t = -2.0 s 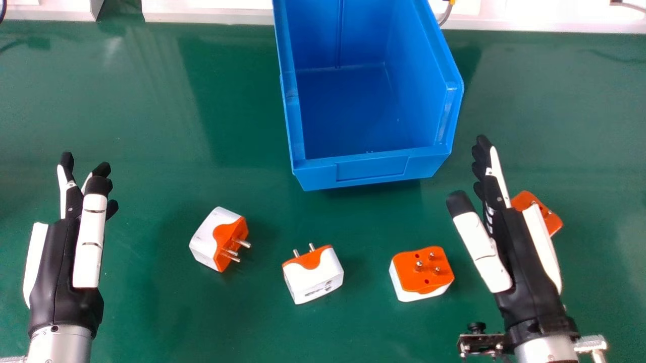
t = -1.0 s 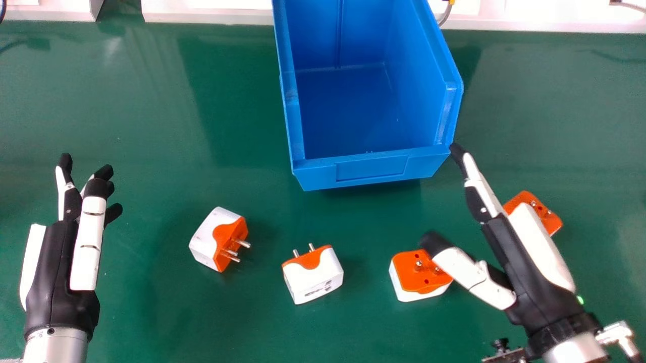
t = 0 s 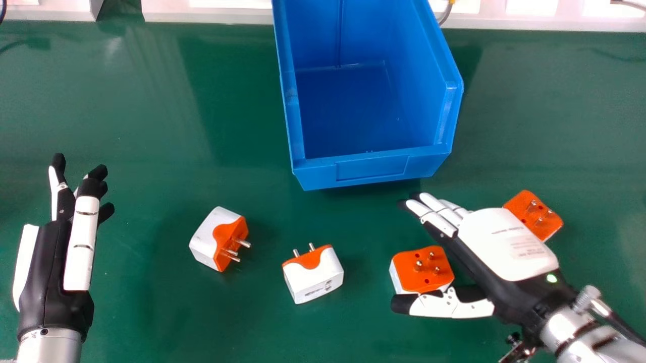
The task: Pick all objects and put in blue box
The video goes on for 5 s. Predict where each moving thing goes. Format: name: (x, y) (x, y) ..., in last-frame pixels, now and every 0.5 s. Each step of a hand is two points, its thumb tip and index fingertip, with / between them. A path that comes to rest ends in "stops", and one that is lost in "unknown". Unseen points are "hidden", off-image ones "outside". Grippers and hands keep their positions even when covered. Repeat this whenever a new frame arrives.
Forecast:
white and orange plug adapter: (421, 272) (421, 272) (421, 272) (421, 272) (420, 272) (416, 270) (414, 266) (415, 259) (394, 180) (379, 89) (365, 55)
left robot hand: (94, 184)/(100, 169) (92, 180)/(97, 166) (91, 178)/(96, 164) (92, 177)/(98, 163) (93, 175)/(100, 161) (95, 174)/(103, 159) (97, 173)/(105, 158) (98, 171)/(106, 156) stops
right robot hand: (397, 304)/(403, 205) (400, 295)/(401, 202) (407, 295)/(400, 205) (420, 310)/(396, 210) (421, 309)/(390, 210) (419, 304)/(397, 229) (418, 298)/(403, 238) (418, 291)/(405, 233) (390, 215)/(382, 151) (372, 124)/(370, 58) (361, 88)/(359, 23)

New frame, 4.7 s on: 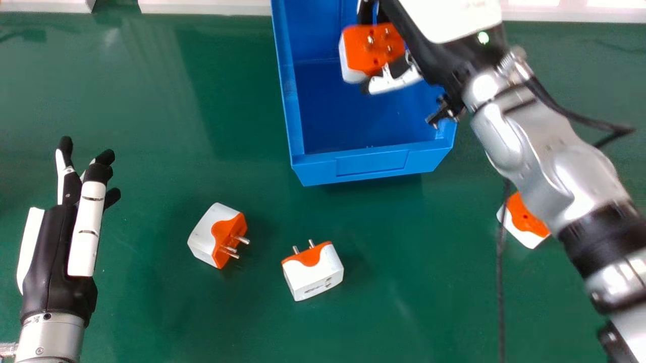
white and orange plug adapter: (372, 52) (360, 57) (348, 62) (340, 75) (348, 120) stops
right robot hand: (365, 88)/(365, 21) (357, 88)/(355, 24) (350, 89)/(344, 28) (336, 86)/(332, 25) (302, 67)/(318, 0) (328, 103)/(364, 0) (354, 195)/(395, 67) (347, 270)/(371, 144) (325, 314)/(324, 198) (318, 327)/(301, 222) (322, 320)/(294, 225)

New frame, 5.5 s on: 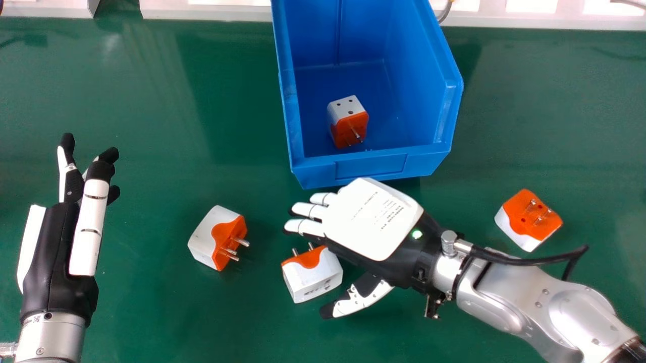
white and orange plug adapter: (313, 272) (314, 273) (315, 274) (322, 264) (334, 265) (355, 205) (360, 96) (350, 47) (327, 57) (316, 69) (316, 71)
right robot hand: (325, 313)/(287, 229) (328, 309)/(290, 239) (331, 305)/(293, 248) (335, 296)/(302, 239) (345, 301)/(314, 238) (361, 246)/(338, 172) (360, 138)/(346, 60) (353, 83)/(341, 13) (353, 83)/(335, 27) (351, 79)/(333, 31) (352, 115)/(345, 28)

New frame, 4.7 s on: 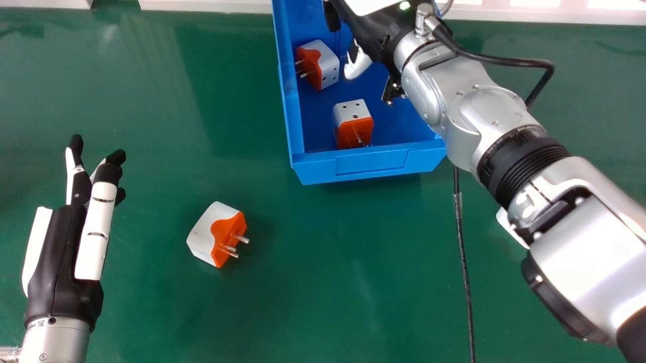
white and orange plug adapter: (528, 220) hidden hidden hidden (528, 220) (528, 220) (528, 220) (526, 219) (523, 218) (519, 216) (513, 214)
left robot hand: (109, 168)/(118, 154) (105, 171)/(114, 157) (101, 173)/(111, 160) (99, 177)/(111, 165) stops
right robot hand: (349, 75)/(333, 27) (353, 142)/(353, 29) (367, 202)/(383, 40) (418, 230)/(454, 88) (469, 257)/(526, 136) (491, 265)/(546, 164) (497, 263)/(542, 177) (500, 260)/(544, 179) (497, 254)/(539, 177) (492, 248)/(531, 177) (486, 244)/(521, 179)

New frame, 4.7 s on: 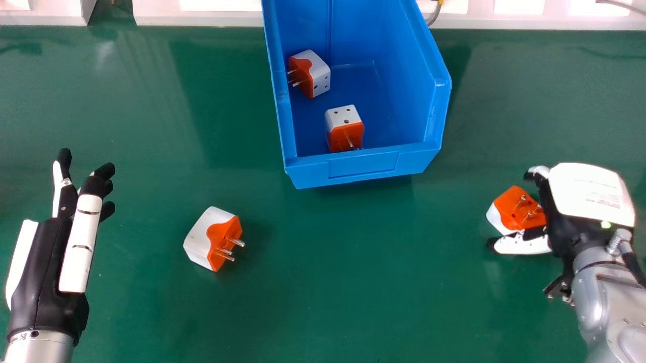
white and orange plug adapter: (518, 215) (510, 214) (502, 213) (481, 208) (407, 184) (348, 96) (342, 73) (339, 60) (353, 86) (359, 84) (364, 75)
left robot hand: (97, 181)/(108, 167) (99, 180)/(110, 167) (101, 179)/(112, 166) (104, 178)/(114, 165) (109, 175)/(118, 163) (110, 174)/(120, 162) (112, 178)/(121, 165) (114, 181)/(122, 167) (116, 180)/(125, 165) (121, 178)/(129, 163) (125, 176)/(134, 162)
right robot hand: (491, 245)/(528, 177) (483, 243)/(517, 179) (476, 241)/(506, 181) (456, 236)/(480, 177) (382, 222)/(400, 147) (329, 133)/(336, 57) (335, 106)/(331, 38) (339, 89)/(328, 26) (341, 113)/(337, 48) (338, 111)/(335, 31) (335, 103)/(329, 5)

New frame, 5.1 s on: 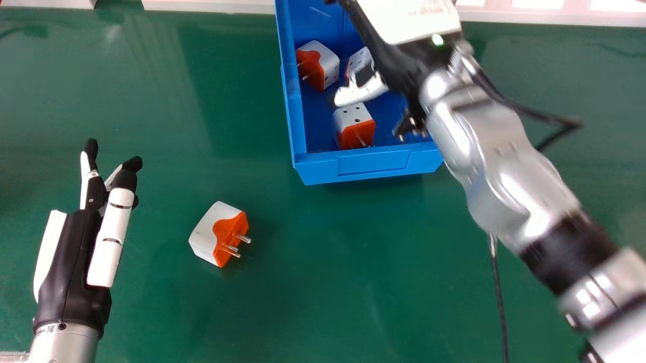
left robot hand: (126, 175)/(135, 161) (119, 175)/(124, 160) (112, 175)/(112, 158) (104, 175)/(98, 156) (91, 173)/(76, 155) (94, 169)/(80, 151) (107, 163)/(96, 142) (118, 161)/(109, 141) (121, 161)/(114, 140) (122, 158)/(118, 137) (124, 156)/(120, 133)
right robot hand: (334, 101)/(328, 0) (311, 184)/(293, 76) (287, 268)/(257, 153) (260, 326)/(214, 211) (232, 290)/(160, 204) (258, 274)/(182, 216) (268, 277)/(187, 231) (286, 248)/(193, 225) (259, 251)/(183, 215) (249, 249)/(183, 214) (258, 240)/(192, 217)

